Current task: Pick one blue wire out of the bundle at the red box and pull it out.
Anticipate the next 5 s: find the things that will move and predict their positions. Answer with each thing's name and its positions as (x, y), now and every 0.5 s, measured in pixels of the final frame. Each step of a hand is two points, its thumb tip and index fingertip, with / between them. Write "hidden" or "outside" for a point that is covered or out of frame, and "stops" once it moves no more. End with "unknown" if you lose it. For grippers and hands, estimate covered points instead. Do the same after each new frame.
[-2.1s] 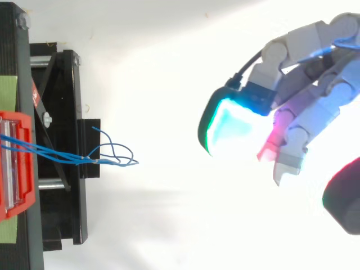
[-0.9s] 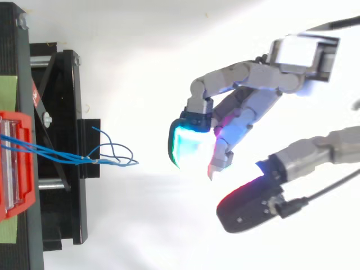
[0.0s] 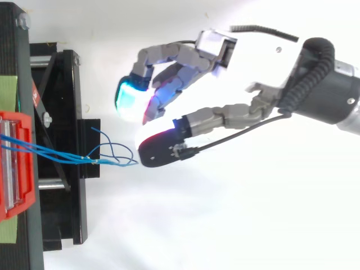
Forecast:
blue wire bundle: (73, 156) (73, 156) (72, 158) (70, 163) (71, 169) (74, 172) (77, 176) (83, 175) (92, 173) (105, 173) (105, 174)
robot hand: (137, 149)/(125, 119) (109, 174)/(97, 140) (98, 189)/(91, 158) (89, 199)/(83, 171) (87, 204)/(81, 182) (91, 204)/(85, 190) (95, 204)/(88, 198) (101, 199)/(96, 198) (119, 201)/(111, 195) (124, 201)/(124, 193) (125, 203)/(125, 195)

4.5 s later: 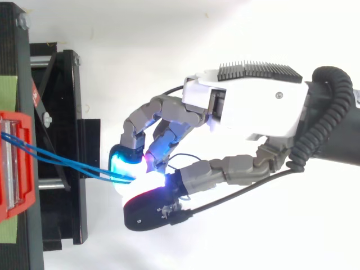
blue wire bundle: (105, 173) (105, 174) (104, 174) (103, 174) (110, 178) (109, 178) (110, 176) (111, 175) (114, 176) (115, 173) (114, 171)
robot hand: (124, 201)/(124, 193) (125, 203)/(125, 195) (127, 205)/(125, 198) (129, 207)/(126, 200) (125, 205)/(128, 199) (128, 204)/(129, 201) (127, 201)/(129, 200) (127, 202)/(130, 200) (132, 214)/(133, 204) (123, 190)/(130, 195) (126, 195)/(131, 194)

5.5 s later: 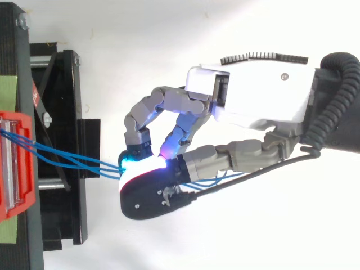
blue wire bundle: (120, 171) (118, 171) (119, 170) (121, 164) (127, 160) (126, 159) (125, 160) stops
robot hand: (120, 186)/(133, 190) (129, 200)/(134, 191) (120, 184)/(131, 188) (130, 174)/(139, 180) (147, 170)/(152, 174) (149, 178)/(151, 176) (147, 182)/(149, 178) (144, 176)/(149, 177) (145, 179)/(149, 178) (146, 179)/(149, 179) (148, 185)/(147, 181)

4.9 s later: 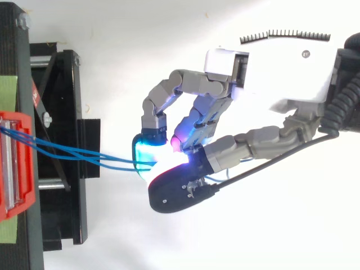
blue wire bundle: (125, 162) (125, 162) (124, 163) (122, 162) (124, 164) (123, 165) (121, 165) (118, 165) (122, 167) (123, 167) (120, 168)
robot hand: (148, 185)/(147, 181) (149, 186)/(147, 181) (150, 188)/(146, 182) (143, 183)/(143, 181) (147, 188)/(145, 183) (144, 188)/(141, 183) (146, 192)/(140, 184) (150, 196)/(138, 186) (137, 180)/(138, 185) (145, 188)/(141, 185) (148, 196)/(139, 188)

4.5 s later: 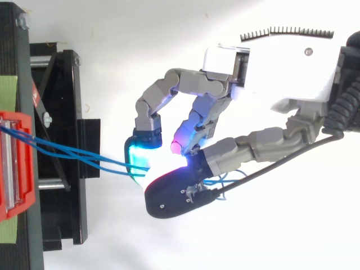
blue wire bundle: (123, 167) (120, 168) (117, 169) (115, 170) (118, 173) (118, 174) (119, 174) (120, 174) (116, 160) (116, 165) (118, 169)
robot hand: (145, 188)/(141, 185) (148, 196)/(139, 188) (151, 203)/(138, 190) (153, 207)/(136, 192) (148, 201)/(134, 191) (141, 189)/(133, 191) (134, 177)/(132, 190) (136, 178)/(133, 189) (127, 152)/(136, 169) (144, 196)/(138, 180) (146, 189)/(138, 184)

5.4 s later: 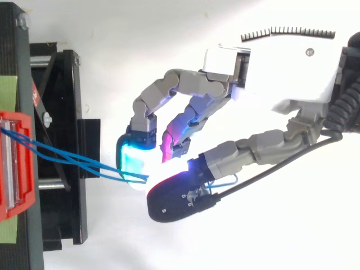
blue wire bundle: (118, 172) (117, 174) (116, 176) (115, 179) (119, 182) (120, 188) (118, 190) (119, 191) (121, 192) (118, 192) (122, 191)
robot hand: (146, 192)/(134, 188) (137, 181)/(132, 187) (137, 184)/(133, 190) (138, 187)/(134, 193) (137, 194)/(138, 195) (148, 210)/(140, 207) (148, 210)/(139, 209) (138, 191)/(139, 210) (144, 212)/(141, 211) (151, 216)/(138, 213) (162, 220)/(150, 214)

